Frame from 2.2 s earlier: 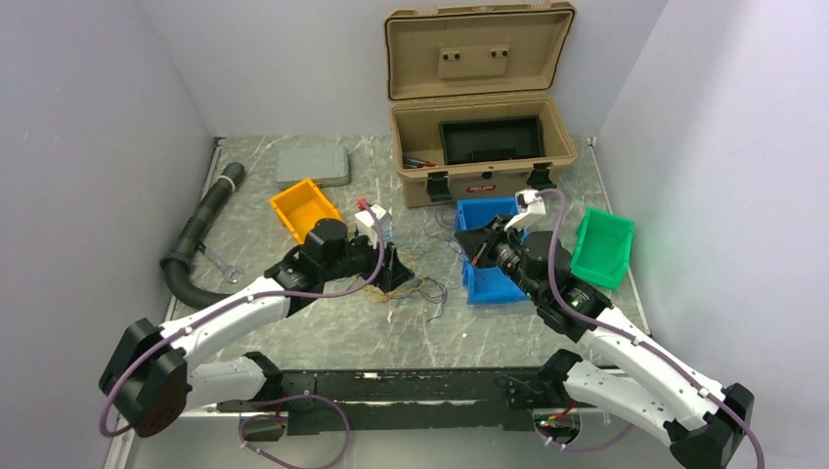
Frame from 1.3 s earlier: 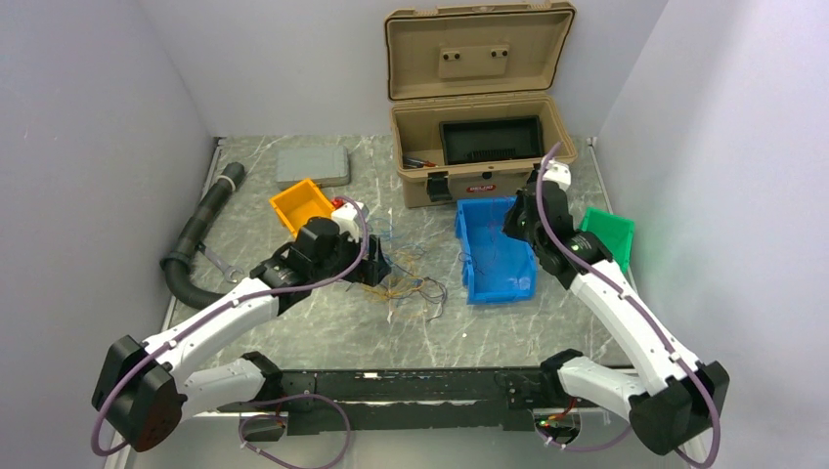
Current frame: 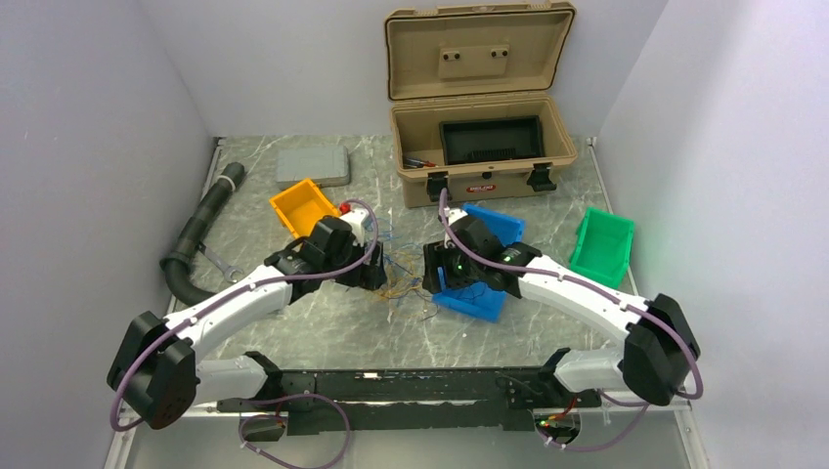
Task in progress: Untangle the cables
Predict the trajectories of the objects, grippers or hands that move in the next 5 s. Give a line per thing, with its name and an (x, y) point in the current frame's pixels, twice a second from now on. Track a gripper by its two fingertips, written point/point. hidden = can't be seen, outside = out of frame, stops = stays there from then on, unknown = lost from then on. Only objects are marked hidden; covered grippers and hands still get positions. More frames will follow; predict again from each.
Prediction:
blue plastic bin: (479, 263) (478, 264) (500, 274) (500, 275) (511, 269) stops
thin blue cable: (404, 260) (404, 260) (404, 260) (404, 260) (398, 262) (394, 263) (393, 263) (389, 262) (383, 257) (379, 252) (383, 249)
thin purple cable: (474, 279) (473, 280) (496, 289) (496, 289) (508, 278) (514, 272) stops
thin purple cable: (416, 288) (416, 288) (416, 288) (416, 288) (412, 288) (409, 288) (407, 288) (402, 284) (404, 272) (415, 255) (418, 246)
thin orange cable: (390, 288) (390, 288) (390, 288) (390, 288) (381, 289) (376, 291) (374, 291) (371, 290) (366, 282) (359, 272) (369, 267)
thin orange cable: (405, 280) (405, 280) (405, 280) (405, 280) (401, 281) (398, 281) (396, 281) (394, 280) (397, 273) (401, 262) (404, 255)
robot's left gripper: (356, 271)/(385, 279) (362, 272)/(390, 280) (368, 271)/(395, 281) (373, 269)/(401, 277) (382, 273)/(382, 273) (370, 278)/(370, 278) (369, 276)/(369, 276) (366, 273)/(366, 273) (348, 267)/(348, 267) (312, 268)/(312, 268) (335, 261)/(358, 262)
robot's right gripper: (425, 284)/(449, 277) (458, 283)/(486, 279) (489, 266)/(521, 270) (441, 269)/(469, 263) (434, 298)/(462, 295) (433, 298)/(457, 295) (419, 304)/(437, 299) (429, 303)/(430, 303) (447, 282)/(448, 282) (493, 242)/(493, 243) (481, 223)/(481, 223)

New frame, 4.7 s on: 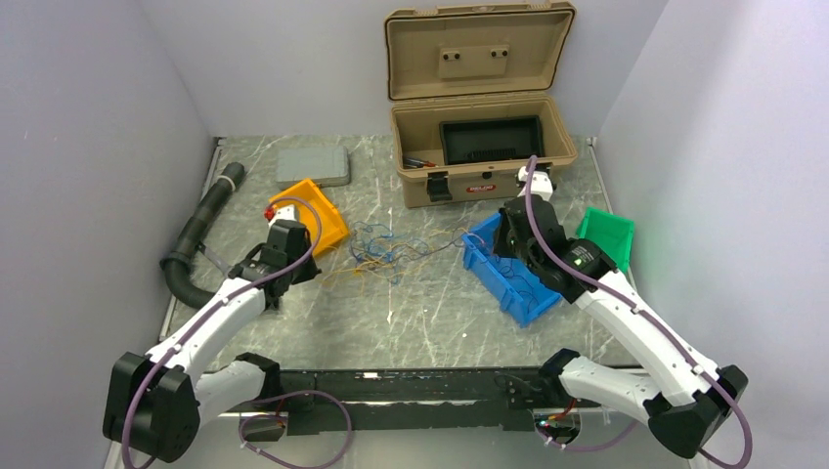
thin blue cable: (378, 250) (386, 249) (386, 254) (390, 254) (392, 254) (400, 258) (406, 262) stops
thin purple cable: (418, 249) (418, 245) (418, 245) (421, 248) (425, 253) (428, 242) (430, 230) (432, 222) (434, 215) (417, 210) (412, 214)
thin orange cable: (355, 269) (377, 266) (365, 267) (367, 269) (369, 271) (378, 279) (387, 288) (389, 290) (389, 290) (380, 287) (356, 297)
thin orange cable: (400, 258) (407, 254) (414, 254) (409, 256) (403, 259) (411, 263) (420, 268) (422, 270) (422, 271) (416, 274) (413, 276)
robot's left gripper: (312, 267)/(312, 267) (346, 250)/(371, 254) (397, 239)/(412, 245) (434, 240)/(434, 240) (378, 252)/(378, 252) (331, 258)/(331, 258) (348, 234)/(382, 244) (404, 218)/(425, 242) (428, 242)/(428, 242) (394, 163)/(394, 163) (391, 168)/(391, 168)
robot's right gripper: (496, 234)/(496, 234) (471, 223)/(471, 223) (462, 230)/(462, 230) (461, 232)/(461, 231) (517, 221)/(518, 221) (535, 210)/(536, 210) (470, 183)/(470, 182) (452, 161)/(452, 161) (470, 157)/(470, 157) (485, 192)/(485, 192) (470, 201)/(472, 201)

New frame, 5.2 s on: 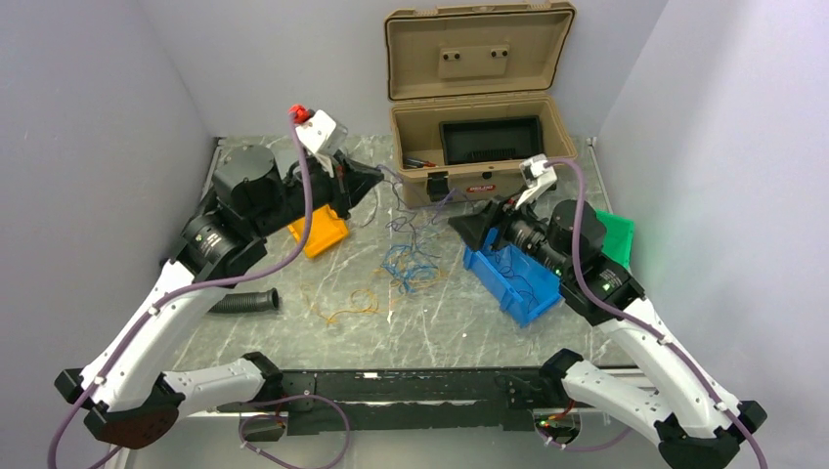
blue plastic bin: (517, 266) (517, 266) (517, 266) (517, 266) (517, 266) (517, 266) (515, 267) (508, 266) (497, 257) stops
thin purple cable: (514, 272) (514, 272) (514, 272) (514, 272) (514, 272) (514, 272) (513, 273) (507, 272) (499, 266) hidden hidden
thin purple cable: (413, 219) (408, 239) (434, 235) (506, 228) (525, 242) (514, 264) (512, 268) (505, 267) (497, 260) (497, 260) hidden
robot's left gripper: (384, 173)/(384, 173) (399, 198)/(399, 198) (439, 208)/(439, 208) (514, 200)/(514, 200) (499, 190)/(521, 203) (398, 199)/(429, 218) (357, 248)/(391, 261) (349, 259)/(384, 270) (340, 293)/(372, 303) (353, 307)/(371, 312) (365, 282)/(365, 282)
robot's right gripper: (450, 218)/(473, 209) (439, 259)/(459, 232) (438, 253)/(460, 228) (480, 222)/(496, 217) (526, 224)/(526, 224) (522, 237)/(526, 237) (496, 248)/(524, 252) (464, 225)/(490, 231) (465, 222)/(494, 224) (415, 272)/(441, 264) (419, 275)/(445, 268)

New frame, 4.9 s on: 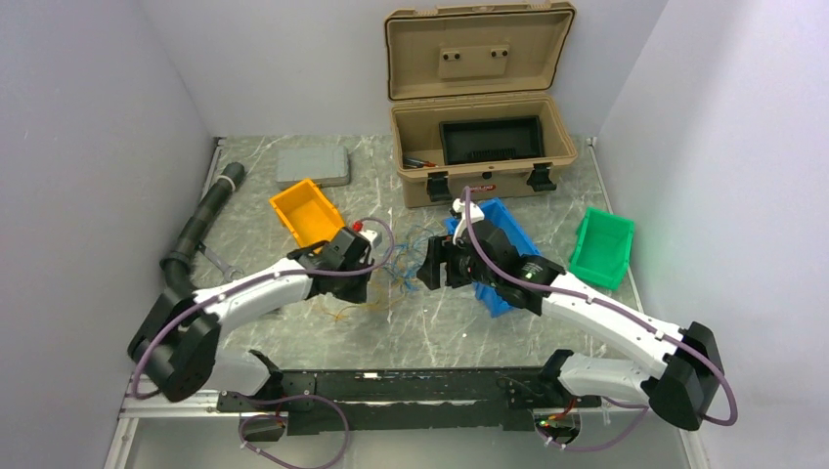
thin orange cable: (345, 304) (345, 303) (347, 303) (347, 303) (344, 293) (329, 256) (315, 219) (302, 190) (300, 198) (305, 211) (308, 216)
robot's left gripper: (365, 298)/(365, 298) (338, 252)/(370, 262) (335, 291)/(369, 288) (366, 295)/(371, 294) (360, 268)/(360, 268) (331, 207)/(331, 207) (325, 158)/(325, 158) (292, 149)/(292, 149) (275, 155)/(275, 155) (287, 199)/(287, 199) (289, 210)/(317, 204)
robot's right gripper: (418, 273)/(445, 267) (410, 278)/(438, 269) (418, 272)/(447, 264) (425, 269)/(454, 261) (425, 276)/(453, 268) (404, 281)/(430, 269) (395, 266)/(420, 251) (403, 258)/(430, 243) (407, 258)/(434, 242) (408, 261)/(435, 245) (409, 268)/(438, 256)

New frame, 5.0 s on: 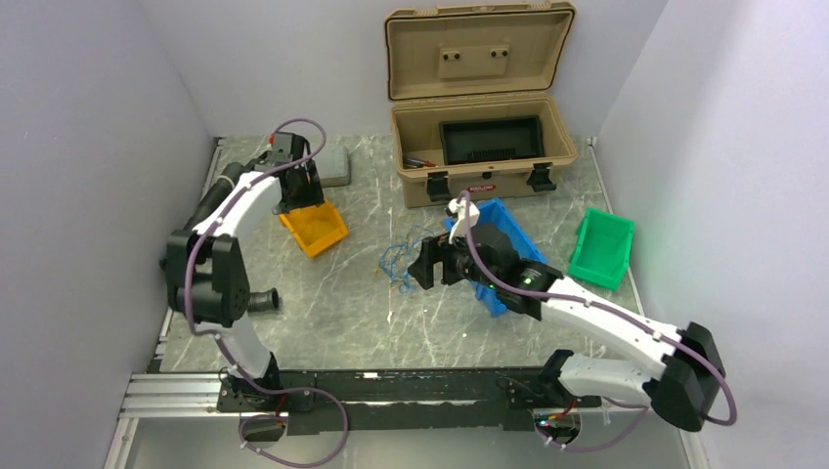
thin blue cable: (404, 262) (404, 262) (400, 269) (397, 272) (394, 274) (398, 268) (407, 259) (419, 247) (429, 241) (420, 244) (419, 245)
thin orange cable: (404, 275) (404, 275) (403, 278) (402, 286) (400, 295) (403, 298) (405, 297) (414, 288) stops
robot's left gripper: (289, 210)/(317, 204) (297, 211)/(334, 205) (299, 234)/(335, 231) (331, 249)/(358, 251) (349, 257)/(370, 262) (365, 271)/(383, 279) (388, 280)/(388, 280) (372, 278)/(372, 278) (373, 252)/(392, 276) (381, 234)/(399, 259) (402, 248)/(402, 248)
robot's right gripper: (409, 269)/(438, 257) (398, 272)/(420, 264) (396, 279)/(396, 279) (379, 230)/(380, 230) (383, 252)/(383, 251) (392, 245)/(392, 244) (397, 232)/(397, 232) (436, 207)/(437, 207) (428, 214)/(429, 214) (417, 222)/(417, 222) (415, 222)/(416, 222)

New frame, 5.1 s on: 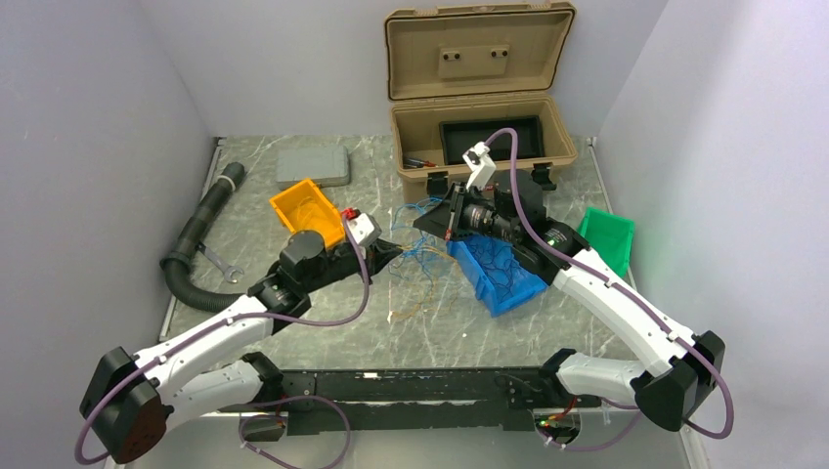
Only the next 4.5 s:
thin blue cable: (418, 245) (420, 241) (439, 241) (447, 249) (415, 258) (398, 278) (396, 283) (394, 284) (395, 276) (400, 253)
thin orange cable: (418, 285) (420, 278) (431, 284) (436, 302) (418, 311) (402, 323) (393, 327) (383, 329) stops
robot's left gripper: (402, 248)/(402, 248) (375, 258)/(375, 258) (312, 253)/(312, 253) (312, 248)/(324, 249) (376, 245)/(394, 270) (394, 248)/(394, 248) (397, 253)/(397, 253) (393, 255)/(393, 255) (388, 246)/(388, 246) (294, 207)/(294, 207)
robot's right gripper: (415, 222)/(416, 222) (444, 217)/(445, 217) (497, 217)/(498, 217) (466, 221)/(467, 221) (410, 237)/(410, 236) (394, 249)/(395, 248) (426, 255)/(449, 244) (408, 309)/(423, 287) (397, 297)/(399, 295) (448, 268)/(448, 268)

